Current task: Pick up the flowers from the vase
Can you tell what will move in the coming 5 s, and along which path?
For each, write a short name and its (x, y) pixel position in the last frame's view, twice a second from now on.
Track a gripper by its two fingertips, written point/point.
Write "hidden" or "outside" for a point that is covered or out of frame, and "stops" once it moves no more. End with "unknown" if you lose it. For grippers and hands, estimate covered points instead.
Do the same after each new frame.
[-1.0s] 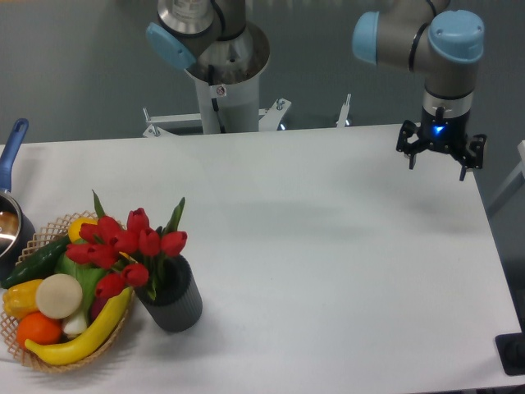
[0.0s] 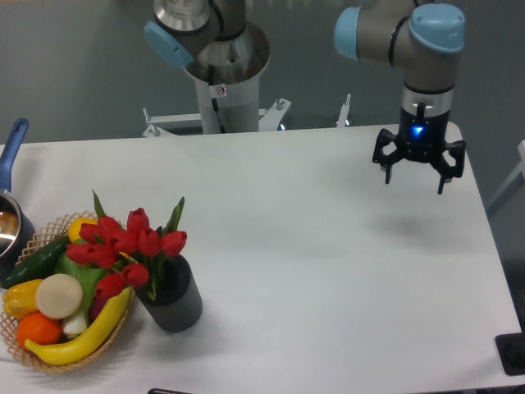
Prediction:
red tulip bouquet: (134, 254) (134, 254) (134, 254) (134, 254) (134, 254) (129, 254) (123, 249) (126, 253) (130, 250) (137, 242) (138, 229)
gripper: (438, 189)/(389, 181) (404, 212)/(355, 199) (345, 236)/(298, 214) (255, 256)/(216, 222) (190, 261)/(160, 220) (150, 273)/(127, 230) (138, 269)/(129, 252) (143, 263)/(143, 263) (143, 258)/(143, 258) (153, 252)/(153, 252) (161, 245)/(161, 245)

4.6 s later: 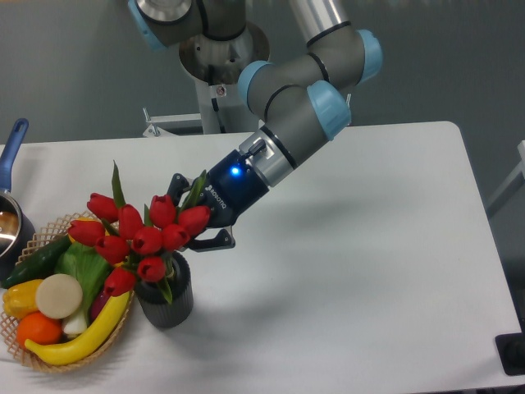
red tulip bouquet: (139, 240) (138, 226) (136, 212) (134, 199) (218, 186) (303, 174) (387, 165) (453, 171) (468, 178) (465, 187) (463, 194)
gripper: (156, 251)/(156, 251) (160, 244)/(160, 244) (145, 230)/(145, 230) (144, 218)/(144, 218) (178, 204)/(178, 204) (285, 193)/(285, 193) (383, 179)/(383, 179) (445, 180)/(445, 180) (467, 174)/(467, 174) (481, 166)/(481, 166) (461, 175)/(461, 175)

